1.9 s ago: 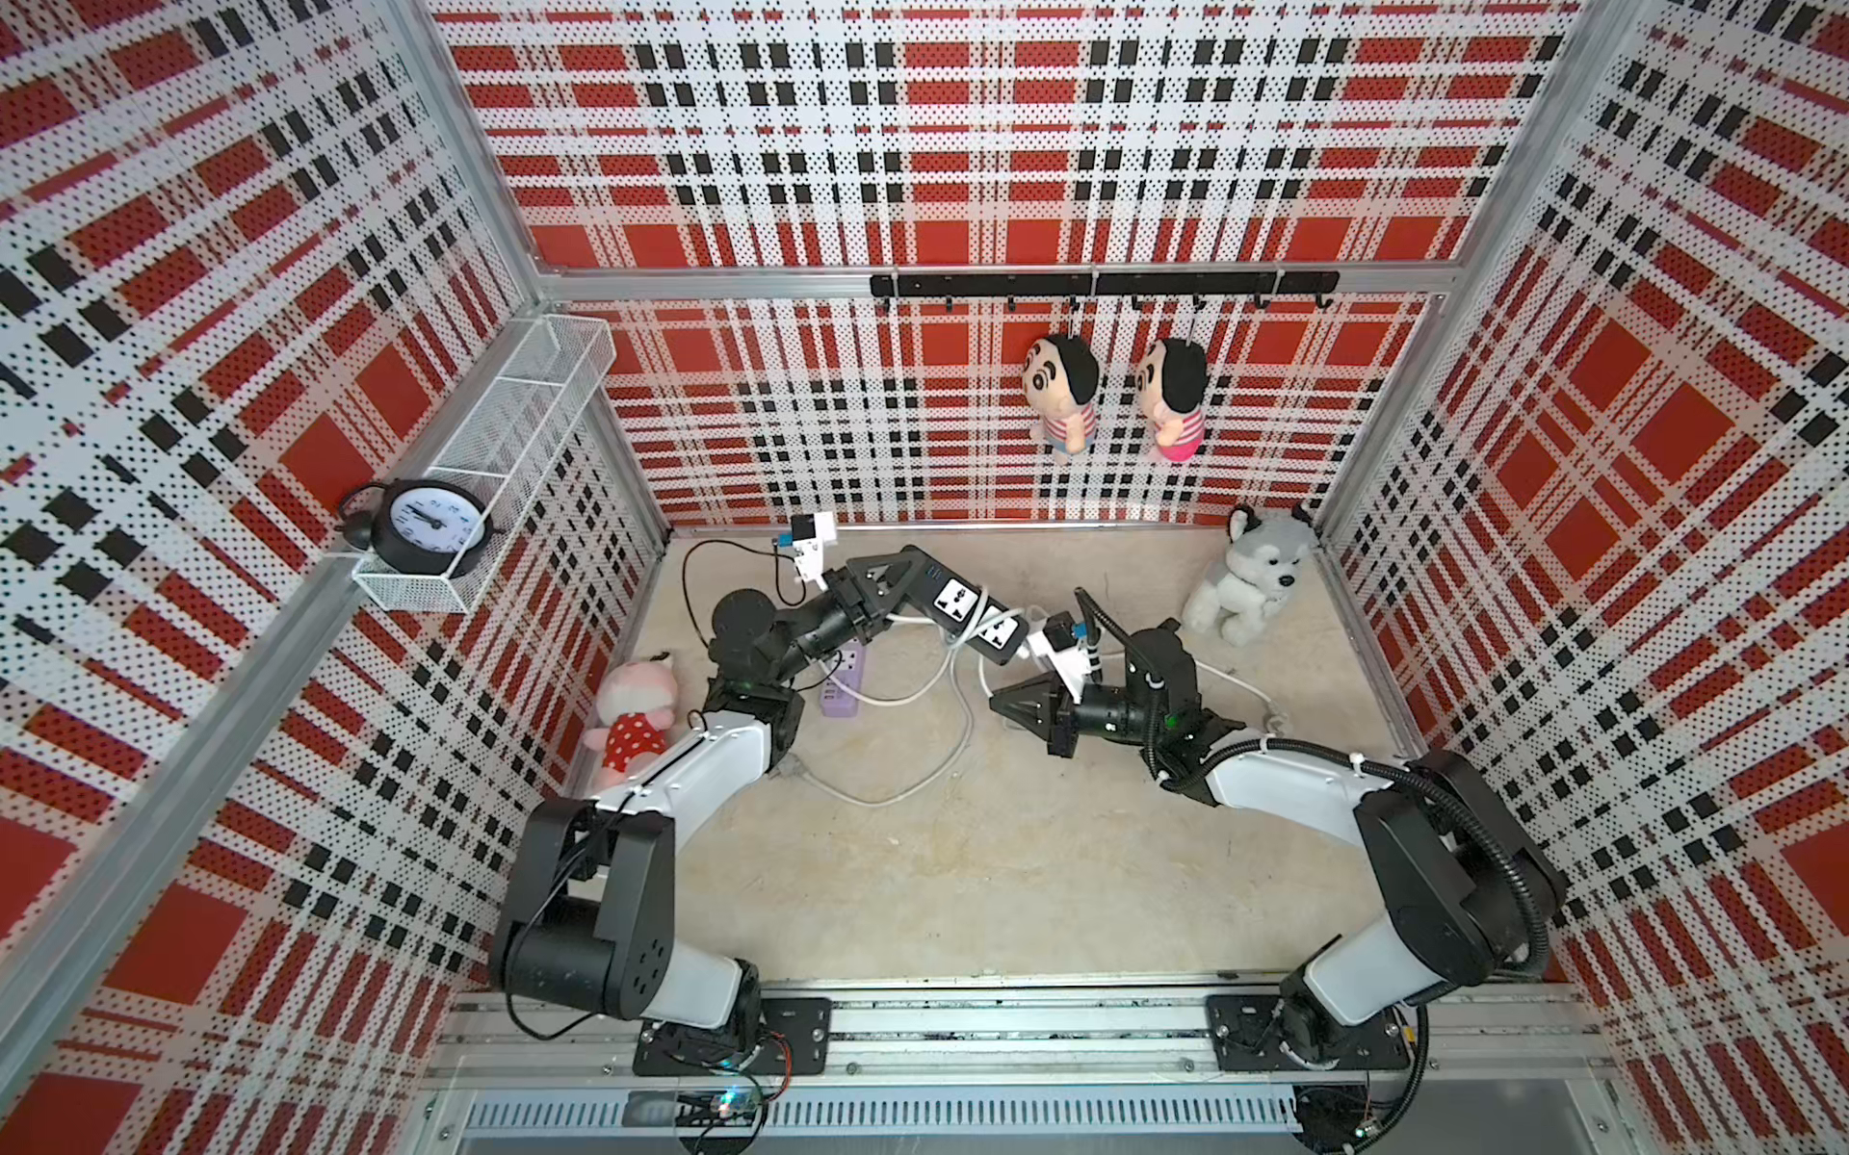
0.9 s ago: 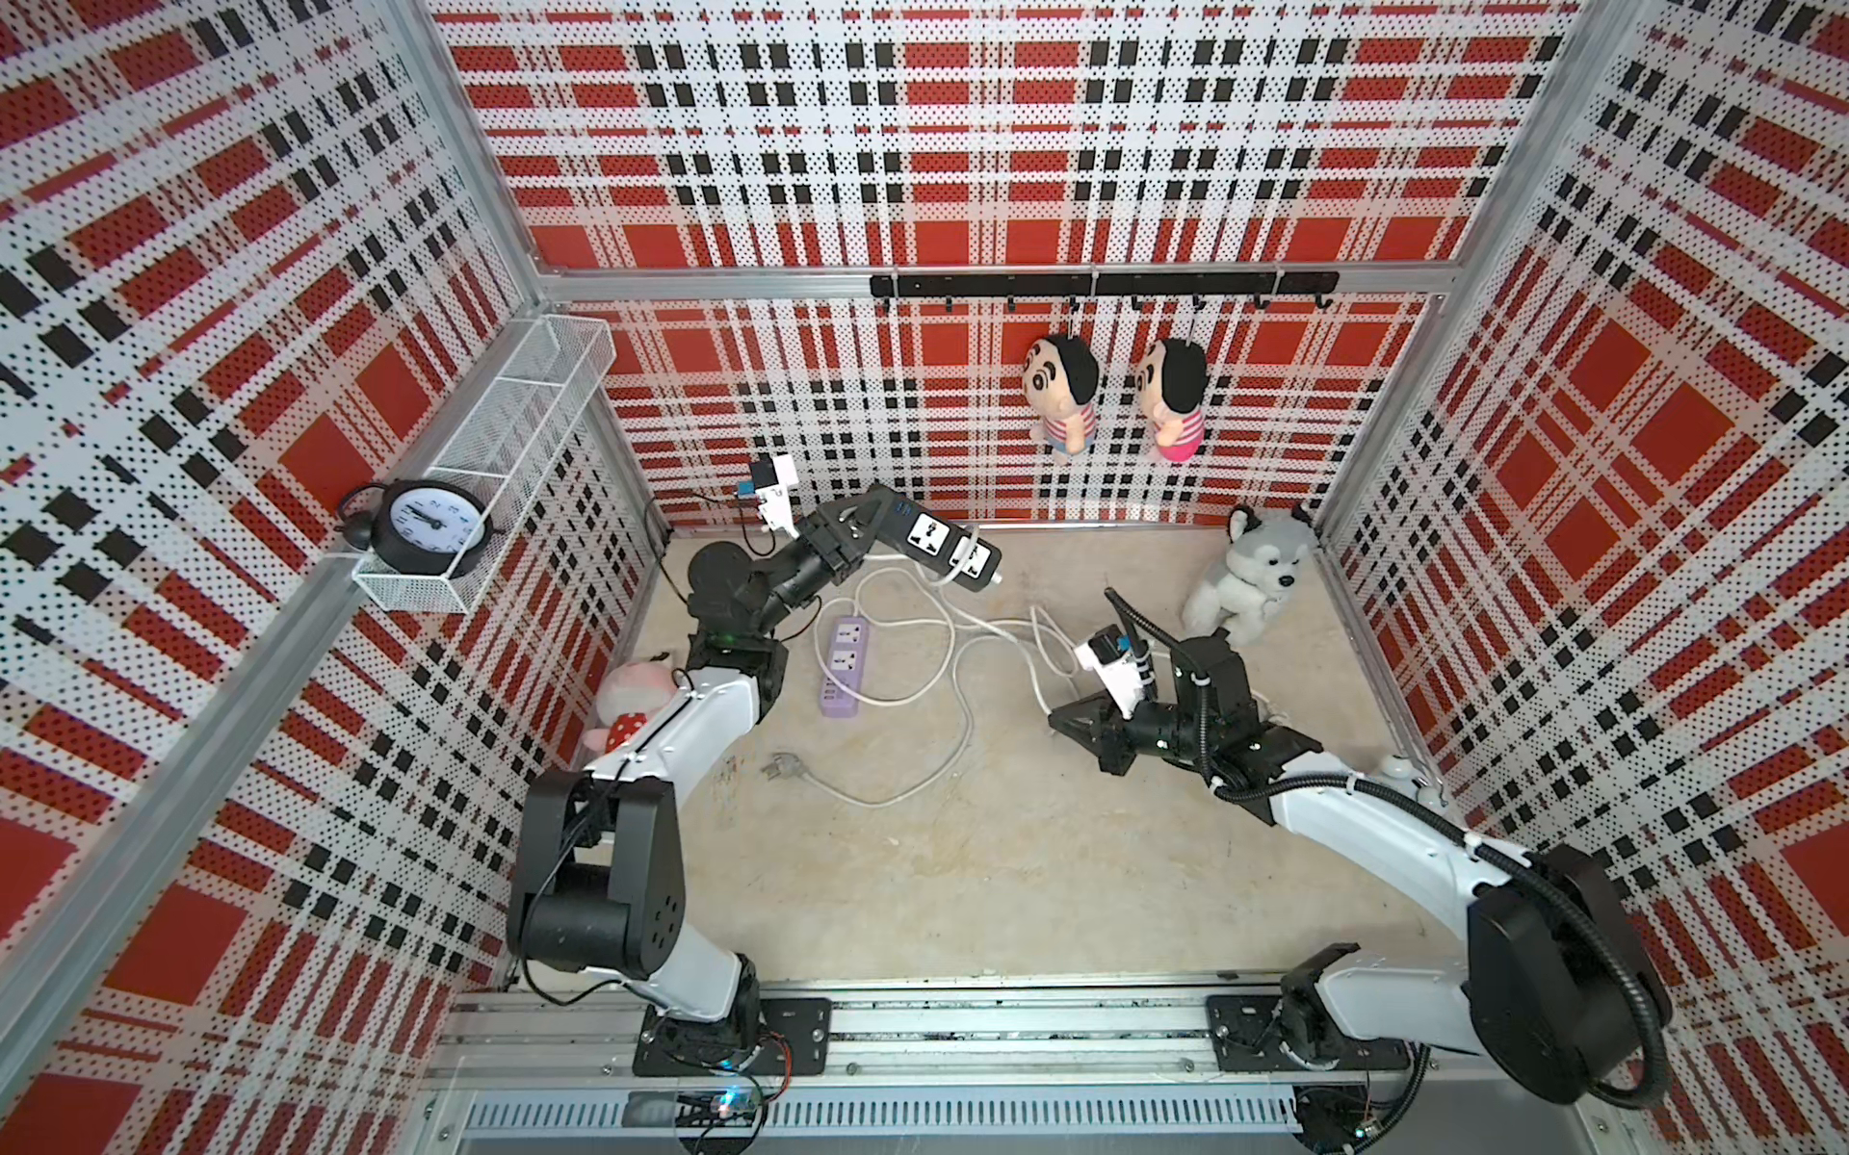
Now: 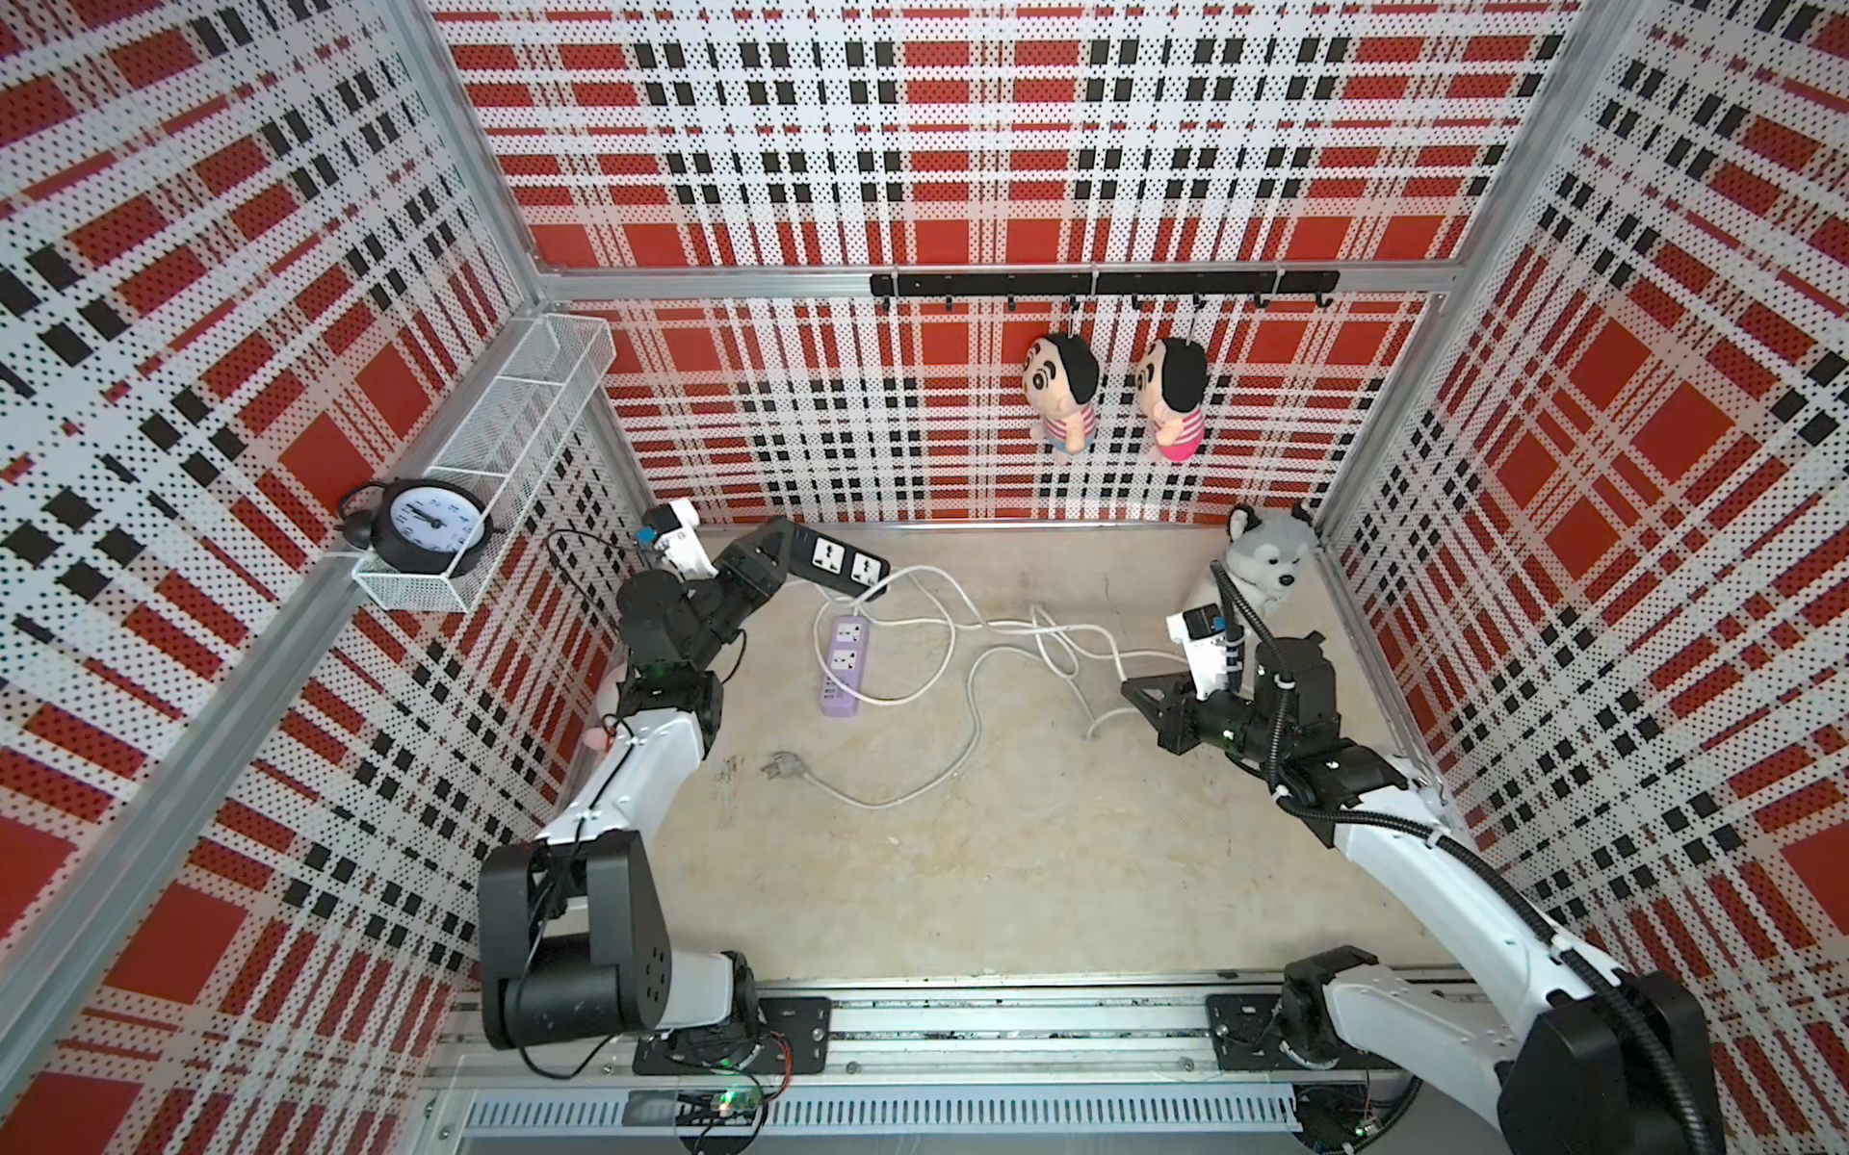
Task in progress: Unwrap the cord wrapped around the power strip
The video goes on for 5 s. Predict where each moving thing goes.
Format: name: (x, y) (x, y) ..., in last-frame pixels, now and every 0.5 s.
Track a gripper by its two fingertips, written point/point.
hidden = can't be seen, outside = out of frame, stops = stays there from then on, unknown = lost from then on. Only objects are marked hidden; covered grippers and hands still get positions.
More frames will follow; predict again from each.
black power strip: (826, 560) (855, 517) (938, 562) (993, 595) (1001, 604) (1014, 600) (1030, 582) (1042, 580) (1201, 680) (1230, 706) (1228, 709)
grey-white power cord: (968, 676) (976, 695) (973, 718) (973, 732) (974, 733) (974, 731) (976, 725) (976, 722) (1004, 737) stops
robot's left gripper: (775, 535)/(786, 524) (800, 488)/(804, 480) (916, 524)/(915, 519) (960, 559)/(964, 551) (978, 569)/(983, 561) (968, 576)/(987, 566) (946, 593)/(969, 596) (867, 532)/(933, 556) (893, 716)/(930, 720) (952, 714)/(999, 715) (985, 698)/(986, 698)
robot's right gripper: (1123, 689)/(1126, 688) (1096, 706)/(1131, 692) (1052, 632)/(1078, 611) (1010, 632)/(1053, 583) (1006, 661)/(1042, 621) (1014, 656)/(1039, 628) (1033, 632)/(1060, 606) (1039, 629)/(1065, 601) (1186, 712)/(1231, 713) (1215, 739)/(1261, 748) (1213, 732)/(1257, 740)

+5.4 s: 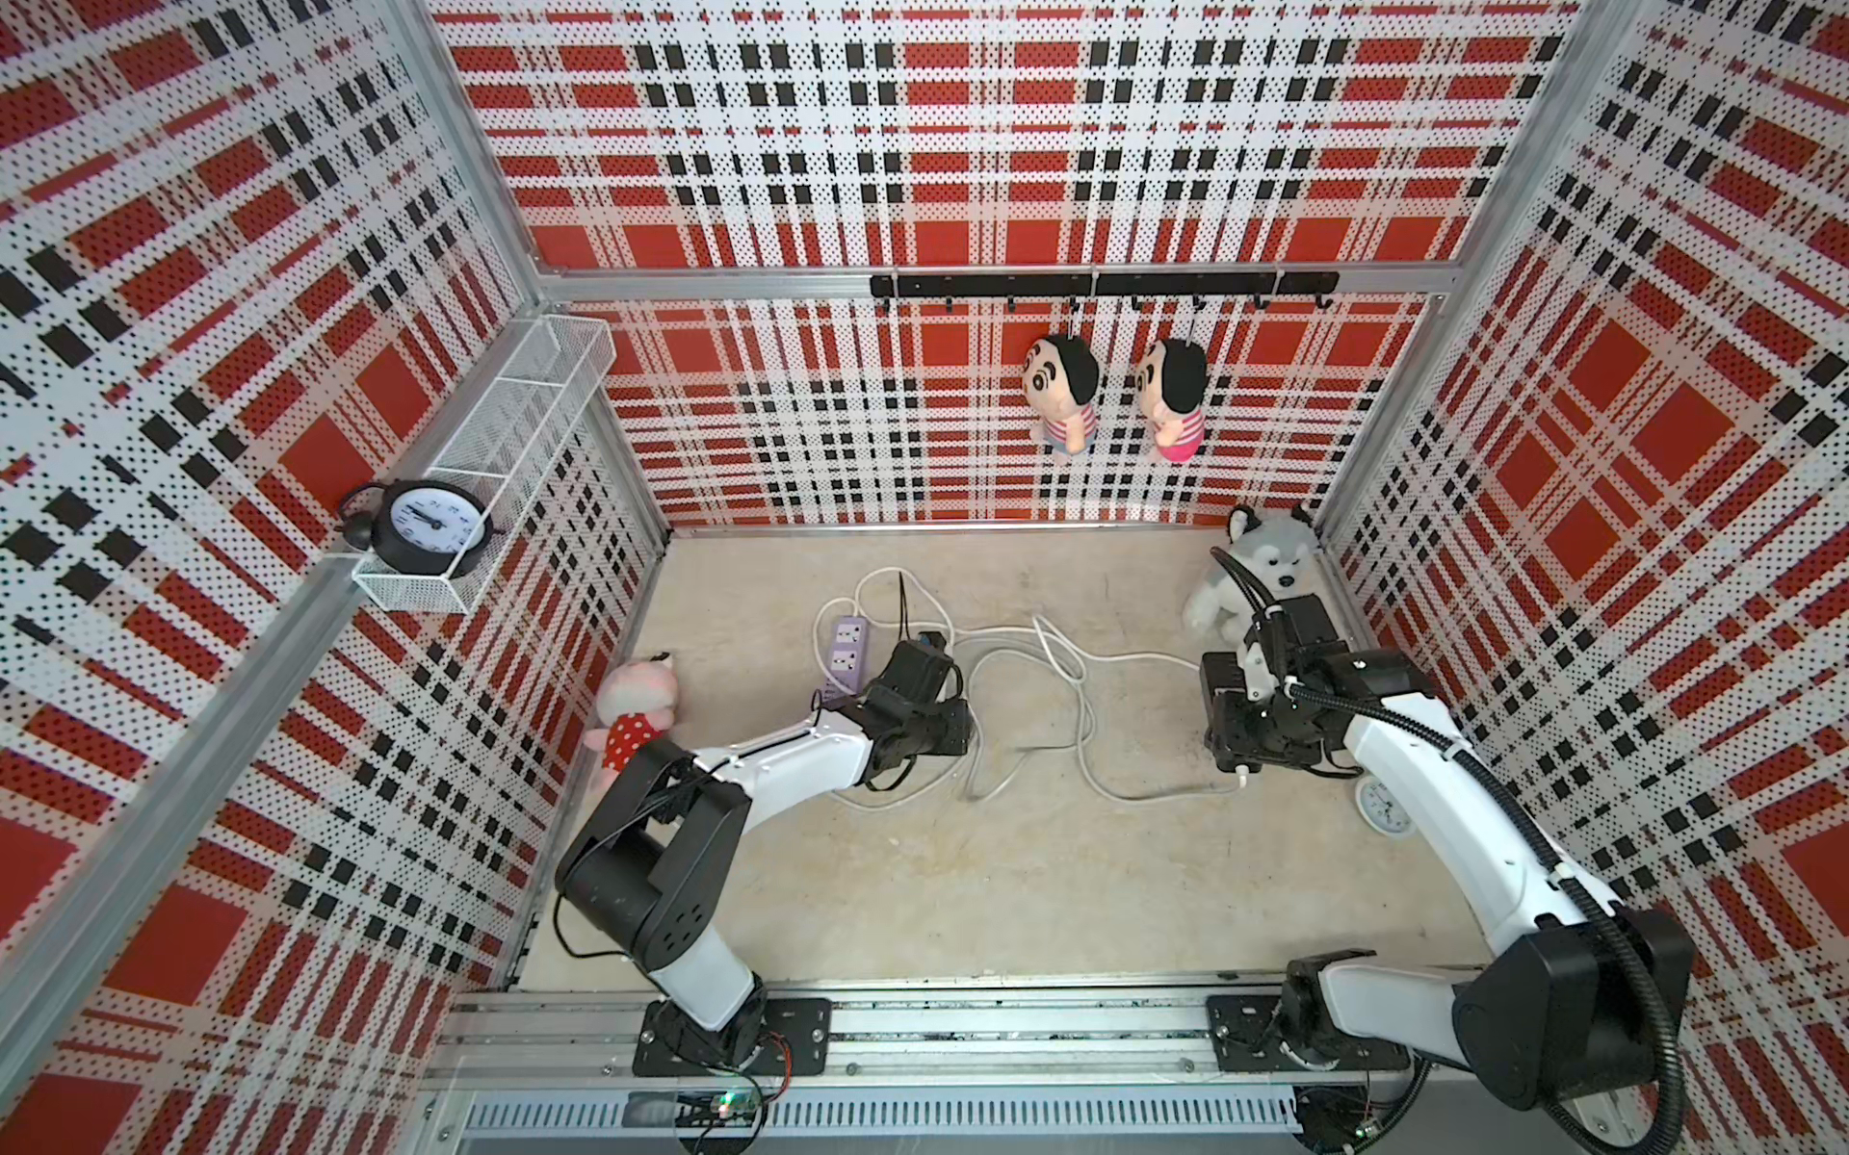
black power strip: (1225, 710) (1225, 710) (1225, 710) (1225, 710) (1223, 730) stops
grey-white power cord: (1011, 742) (1011, 742) (1011, 742) (1007, 746) (1004, 778) (1002, 806) (1000, 806) stops
robot's left gripper: (946, 725)/(972, 726) (960, 681)/(995, 682) (936, 688)/(990, 692) (968, 683)/(973, 683) (936, 731)/(940, 732) (917, 783)/(922, 784) (884, 746)/(943, 746) (884, 817)/(900, 815) (876, 831)/(923, 830) (898, 826)/(917, 827) (862, 835)/(873, 833)
robot's right gripper: (1211, 741)/(1255, 748) (1209, 741)/(1253, 748) (1209, 740)/(1253, 746) (1211, 740)/(1255, 746) (1208, 755)/(1251, 760) (1206, 784)/(1249, 790) (1195, 785)/(1236, 792) (1206, 761)/(1246, 770) stops

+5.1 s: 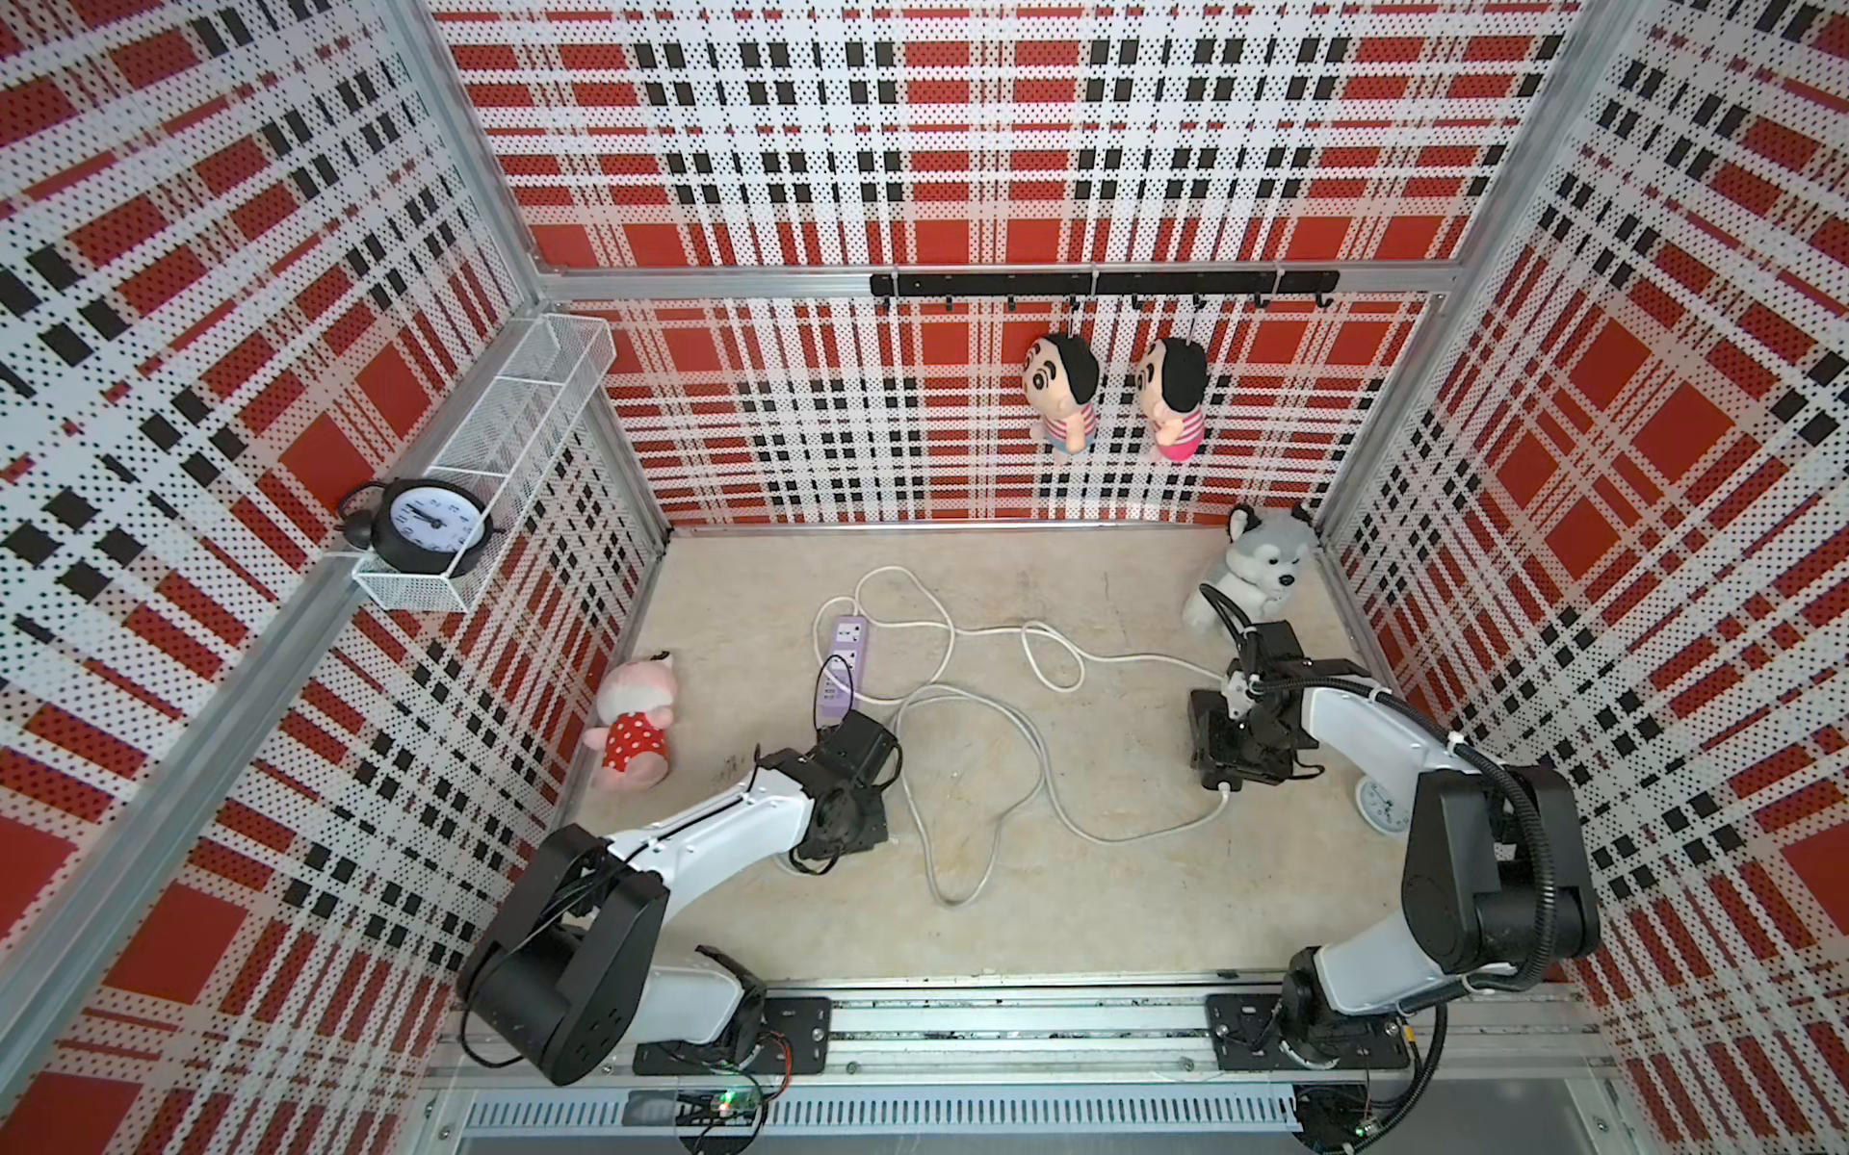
robot's left gripper: (847, 838)/(860, 835) (800, 834)/(845, 818) (823, 767)/(868, 752) (833, 760)/(878, 746) (837, 757)/(881, 745) (839, 768)/(883, 756) (841, 767)/(884, 755) (841, 769)/(884, 758) (847, 816)/(877, 805) stops
robot's right gripper: (1196, 764)/(1235, 774) (1191, 761)/(1230, 769) (1194, 769)/(1234, 777) (1191, 771)/(1239, 781) (1198, 751)/(1256, 762) (1202, 762)/(1251, 770) (1194, 765)/(1233, 764) (1167, 711)/(1221, 713) (1011, 725)/(1032, 717) (885, 781)/(915, 764) (901, 759)/(904, 758)

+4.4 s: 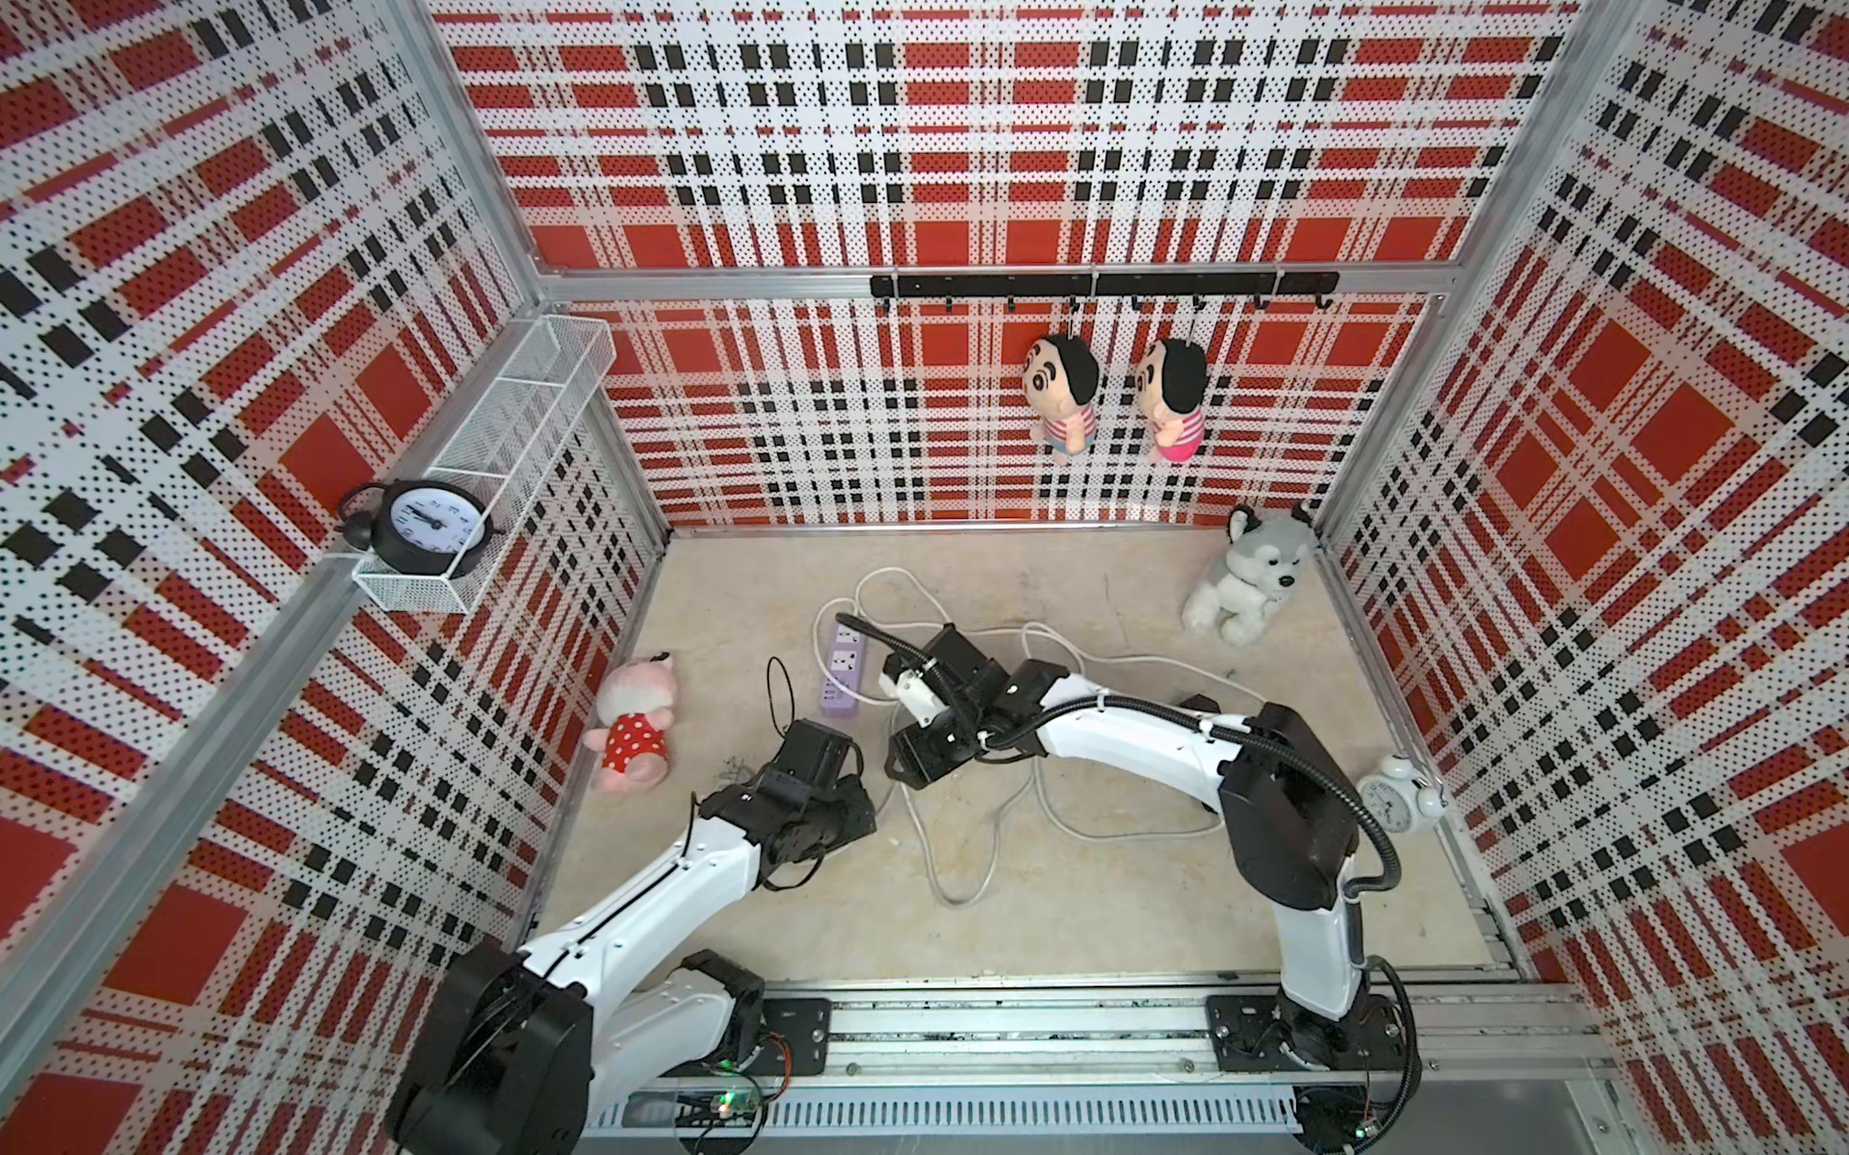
grey-white power cord: (974, 800) (974, 797) (984, 778) (1015, 790) stops
robot's left gripper: (844, 822)/(872, 810) (842, 822)/(869, 809) (848, 819)/(882, 806) (880, 799)/(915, 790) (841, 802)/(871, 792) (810, 791)/(860, 773) (757, 682)/(832, 662) (706, 737)/(778, 714) (668, 713)/(740, 680) (692, 694)/(764, 670) (686, 693)/(757, 666)
robot's right gripper: (890, 768)/(920, 751) (896, 771)/(900, 769) (952, 709)/(955, 708) (1032, 750)/(1035, 750) (1037, 794)/(1052, 792) (1039, 730)/(1070, 727) (1198, 661)/(1272, 668) (1207, 695)/(1280, 698) (1199, 679)/(1271, 679) stops

